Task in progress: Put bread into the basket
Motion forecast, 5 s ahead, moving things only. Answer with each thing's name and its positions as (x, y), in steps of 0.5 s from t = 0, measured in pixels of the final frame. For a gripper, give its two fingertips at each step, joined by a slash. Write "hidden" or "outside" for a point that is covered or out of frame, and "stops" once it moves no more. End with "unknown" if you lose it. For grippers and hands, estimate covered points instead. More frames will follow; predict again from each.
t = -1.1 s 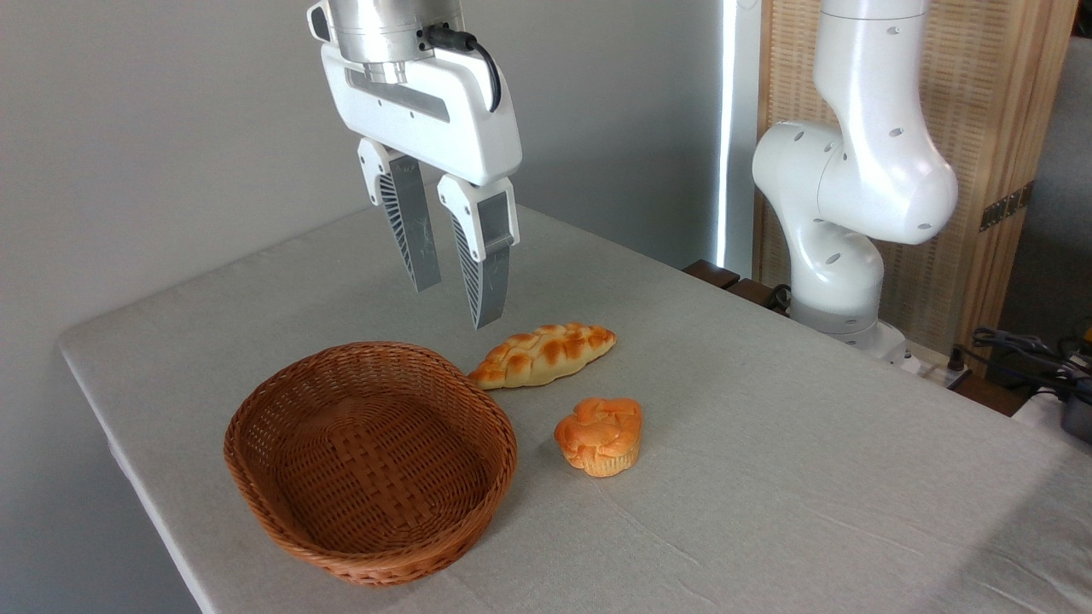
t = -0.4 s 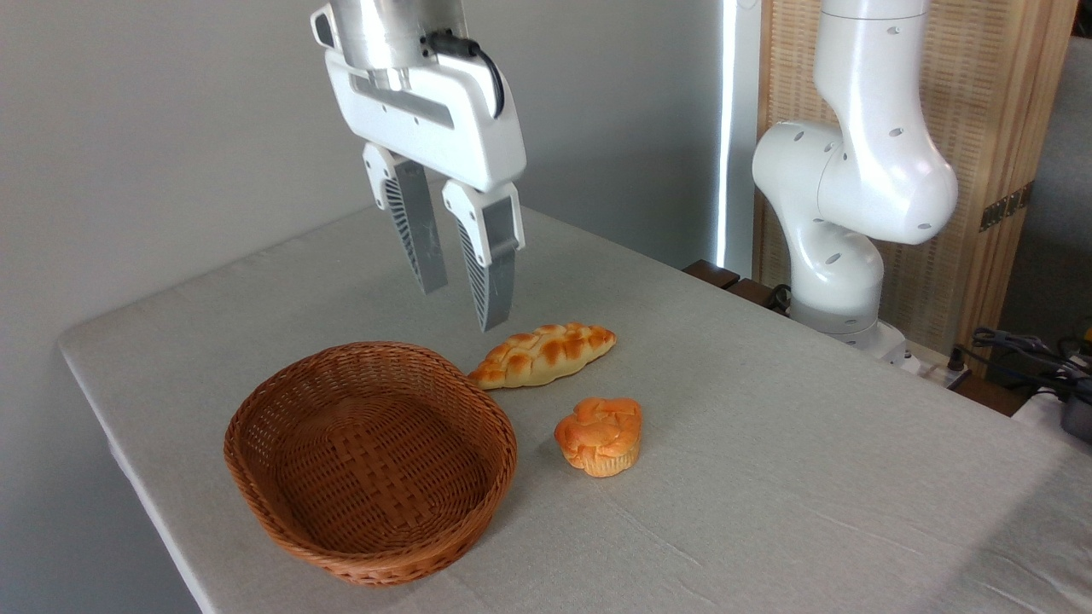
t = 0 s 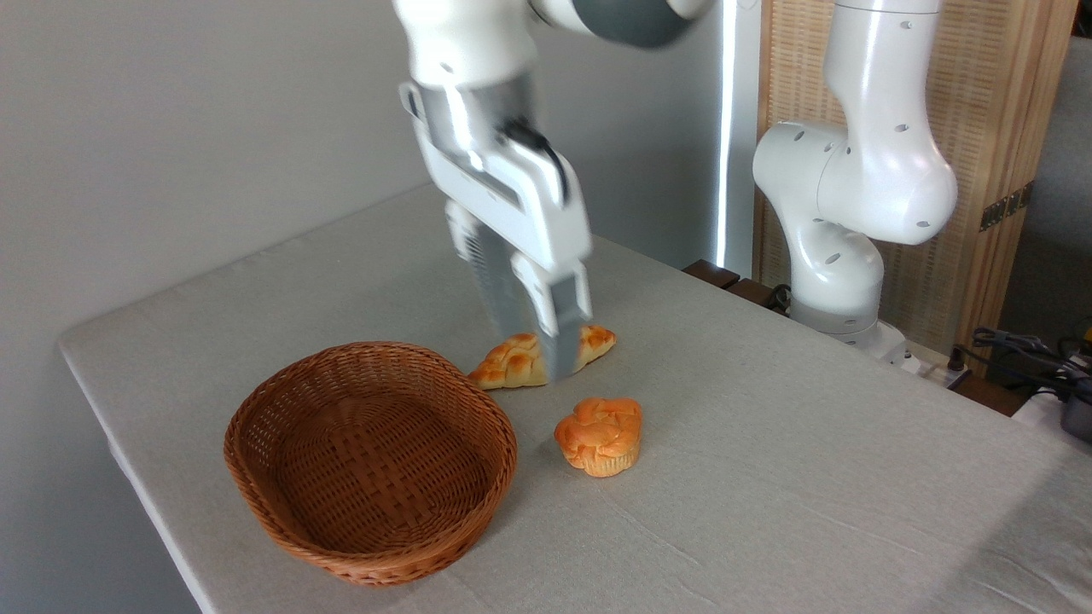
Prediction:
orange muffin-shaped bread: (599, 437) (599, 437) (599, 437) (600, 436) (601, 435) (598, 425) (554, 420) (455, 446) (392, 475) (384, 505) (382, 512)
robot gripper: (514, 336)/(565, 377) (589, 396)/(630, 438) (594, 408)/(628, 449) (602, 421)/(625, 448) (609, 431)/(623, 447) (606, 419)/(617, 433) (560, 409)/(569, 423) (464, 438)/(467, 452) (405, 448)/(405, 470) (402, 429)/(403, 472) (421, 331)/(457, 379)

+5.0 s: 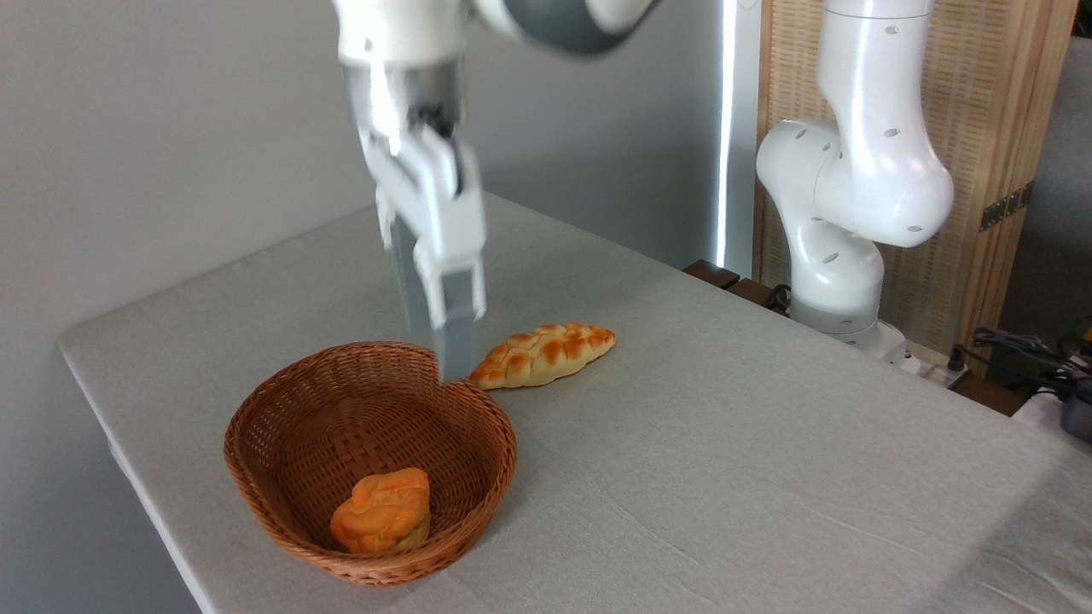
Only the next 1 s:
robot gripper: (421, 331)/(457, 379) (436, 282)/(490, 324) (431, 277)/(487, 318)

